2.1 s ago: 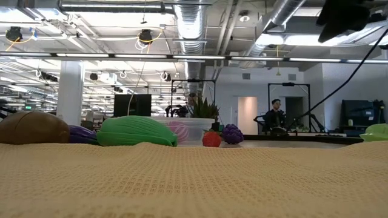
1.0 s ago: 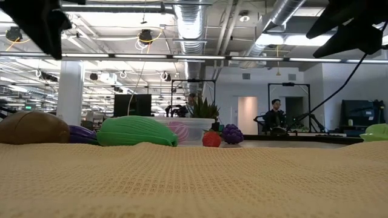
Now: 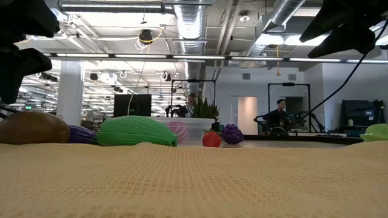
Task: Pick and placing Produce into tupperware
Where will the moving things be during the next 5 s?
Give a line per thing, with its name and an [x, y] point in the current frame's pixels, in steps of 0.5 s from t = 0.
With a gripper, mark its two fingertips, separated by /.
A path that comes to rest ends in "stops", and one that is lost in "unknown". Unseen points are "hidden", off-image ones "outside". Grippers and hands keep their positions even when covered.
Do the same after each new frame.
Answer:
small pink-red toy fruit: hidden hidden hidden hidden hidden hidden hidden [60, 92] [110, 82] [152, 77] [161, 89]
robot's left gripper: [9, 103]/outside [1, 115]/outside outside outside outside outside outside [77, 90]/[69, 89] [130, 81]/[127, 80] [154, 79]/[154, 78] [164, 94]/[166, 91]
robot's right gripper: [300, 42]/[308, 56] [300, 41]/[308, 56] [300, 41]/[308, 55] [299, 41]/[307, 55] [299, 41]/[307, 55] [299, 40]/[307, 55] [299, 41]/[307, 55] [296, 43]/[305, 56] [296, 43]/[305, 56] [295, 42]/[304, 56] [291, 42]/[302, 55]

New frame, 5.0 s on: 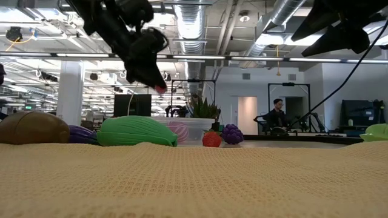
small pink-red toy fruit: [161, 88] [162, 105] [155, 112] [154, 113] [153, 113] [152, 113] hidden hidden hidden hidden hidden
robot's left gripper: [164, 91]/[166, 88] [165, 108]/[167, 106] [156, 114]/[158, 113] [156, 114]/[158, 113] [156, 114]/[158, 113] [154, 116]/[155, 115] [153, 116]/[155, 114] [152, 101]/[153, 93] [142, 74]/[142, 64] [135, 74]/[134, 63] [134, 74]/[134, 64]
robot's right gripper: [292, 42]/[302, 55] [291, 41]/[301, 54] [290, 42]/[300, 55] [289, 43]/[300, 56] [289, 43]/[300, 56] [289, 43]/[300, 56] [289, 43]/[300, 56] [322, 66]/[329, 77] [355, 82]/[374, 91] [382, 102]/outside [382, 123]/outside

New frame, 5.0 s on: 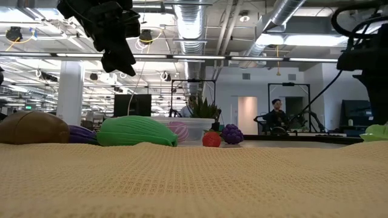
light green toy cabbage: [381, 135] [380, 135] [376, 135] [375, 135] [374, 135] [373, 135] [367, 135] [363, 135] [365, 135] [367, 135] [368, 135]
robot's right gripper: [381, 124]/outside [371, 132]/outside [370, 147]/outside [372, 146]/outside [371, 147]/outside [368, 147]/outside [343, 130]/[366, 132] [339, 118]/[358, 121] [344, 131]/[359, 131] [346, 133]/[361, 133] [356, 135]/[377, 134]

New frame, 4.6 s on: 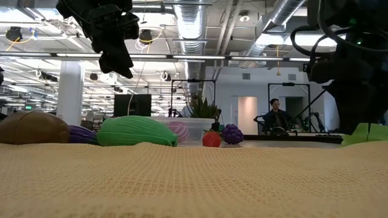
light green toy cabbage: [368, 135] [368, 135] [368, 135] [368, 135] [369, 135] [369, 135] [369, 134] [368, 134] [362, 132] stops
robot's right gripper: [348, 133]/[364, 134] [357, 135]/[378, 134] [363, 140]/[385, 139] [362, 140]/[382, 139] [363, 140]/[380, 140] [364, 139]/[378, 139] [364, 139]/[378, 139] [364, 138]/[378, 139] [351, 126]/[364, 129] stops

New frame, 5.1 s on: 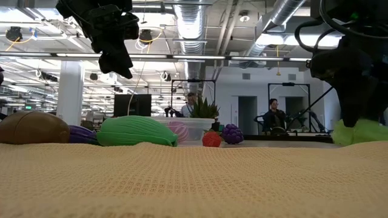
robot's right gripper: [349, 126]/[364, 129] [350, 126]/[364, 129] [344, 127]/[363, 131] [354, 151]/[372, 150] [359, 151]/[373, 150] [360, 151]/[372, 150] [357, 151]/[371, 150] [353, 150]/[367, 149] stops

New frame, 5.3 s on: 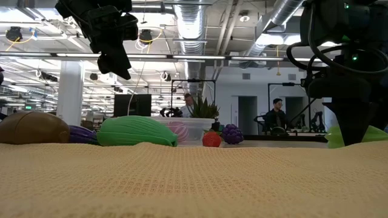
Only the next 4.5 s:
light green toy cabbage: [356, 135] [345, 134] [318, 117] [284, 72] [258, 48] [243, 49] [223, 60] [200, 85] [190, 101] [192, 105]
robot's left gripper: [130, 78]/[129, 68] [130, 78]/[129, 68] [130, 78]/[129, 68] [130, 78]/[130, 68] [131, 77]/[131, 67] [137, 73]/[137, 63] stops
robot's right gripper: [352, 150]/[365, 149] [338, 145]/[352, 145] [307, 125]/[320, 128] [271, 74]/[281, 85] [246, 45]/[253, 60] [231, 46]/[238, 59] [212, 54]/[218, 67] [184, 79]/[191, 92] [179, 101]/[187, 111] [182, 105]/[191, 115]

